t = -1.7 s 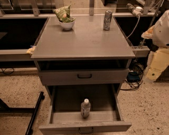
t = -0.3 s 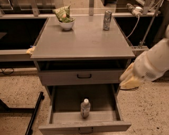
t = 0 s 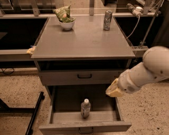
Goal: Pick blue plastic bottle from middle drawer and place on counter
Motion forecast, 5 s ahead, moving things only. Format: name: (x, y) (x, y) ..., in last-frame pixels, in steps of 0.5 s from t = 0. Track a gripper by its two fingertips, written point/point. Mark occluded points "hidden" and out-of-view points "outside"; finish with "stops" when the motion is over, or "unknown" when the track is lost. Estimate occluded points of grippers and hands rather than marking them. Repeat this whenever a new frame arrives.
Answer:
robot gripper with yellow fingers: (108, 95)/(106, 92) (101, 96)/(99, 94) (97, 98)/(97, 96) (97, 100)/(96, 98) (96, 101)/(96, 99) (96, 102)/(96, 99) (94, 107)/(95, 97) (92, 113)/(93, 93) (88, 114)/(89, 94) (84, 114)/(84, 94) (82, 114)/(81, 94)

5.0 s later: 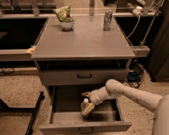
clear blue plastic bottle: (85, 108) (85, 109) (88, 108) (92, 103) (95, 89) (98, 71) (98, 50) (98, 35) (97, 31) (96, 27) (95, 27)
robot gripper with yellow fingers: (82, 114)/(81, 94) (81, 110)/(81, 98) (83, 108)/(83, 99) (85, 103)/(87, 95) (87, 88)/(90, 80) (88, 69)/(91, 61) (88, 48)/(92, 39) (88, 33)/(92, 24) (87, 28)/(91, 20) (87, 23)/(91, 17) (87, 21)/(91, 15)

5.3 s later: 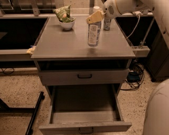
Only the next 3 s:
clear blue plastic bottle: (95, 27) (94, 31) (93, 32) stops
robot gripper with yellow fingers: (87, 21)/(91, 16) (86, 24)/(90, 18) (86, 25)/(90, 20) (85, 26)/(89, 21) (85, 27)/(89, 21) stops

